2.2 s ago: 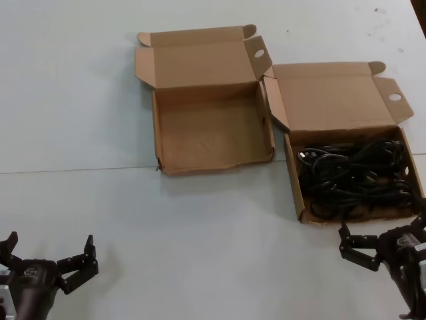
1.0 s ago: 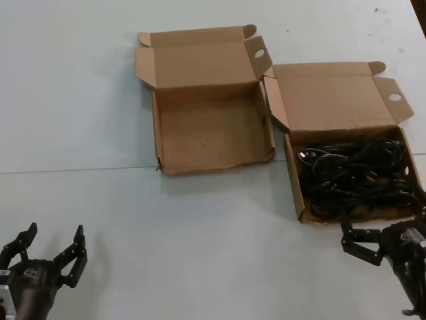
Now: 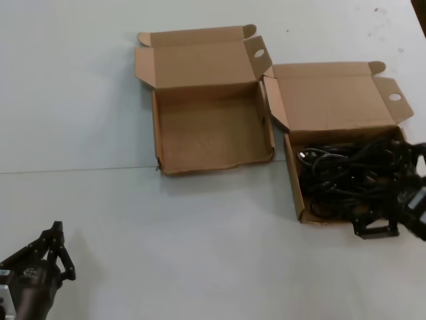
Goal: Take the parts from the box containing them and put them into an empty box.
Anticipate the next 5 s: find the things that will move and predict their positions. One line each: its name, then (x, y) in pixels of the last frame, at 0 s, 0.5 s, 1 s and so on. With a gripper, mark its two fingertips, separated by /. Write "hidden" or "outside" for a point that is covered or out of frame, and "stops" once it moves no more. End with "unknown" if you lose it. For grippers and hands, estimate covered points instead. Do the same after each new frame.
bundled black power cord: (351, 161) (351, 161) (351, 161) (351, 160) (350, 158) (352, 156) (336, 128) (279, 86) (246, 82) (238, 104) (238, 120)
robot's right gripper: (345, 202)/(390, 144) (350, 198)/(354, 132) (346, 181)/(348, 120) (329, 170)/(336, 125) (330, 167)/(334, 141) (332, 157)/(334, 147) (327, 133)/(327, 123) (267, 76)/(269, 65) (227, 76)/(231, 67) (222, 92)/(228, 82) (220, 77)/(236, 54)

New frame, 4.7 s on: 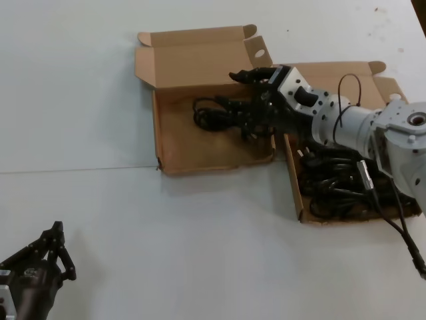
robot's left gripper: (71, 218)/(77, 218) (71, 218)/(77, 218) (71, 218)/(77, 218) (71, 218)/(77, 218) (69, 218)/(79, 218) (57, 220)/(89, 220) (45, 223)/(98, 223) (34, 228)/(105, 228) stops
robot's right gripper: (222, 93)/(231, 79) (231, 73)/(255, 37) (246, 117)/(295, 63) (250, 122)/(301, 70) (267, 142)/(327, 92) (287, 161)/(350, 119) (308, 181)/(374, 147) (331, 204)/(399, 178) (346, 220)/(416, 198) stops

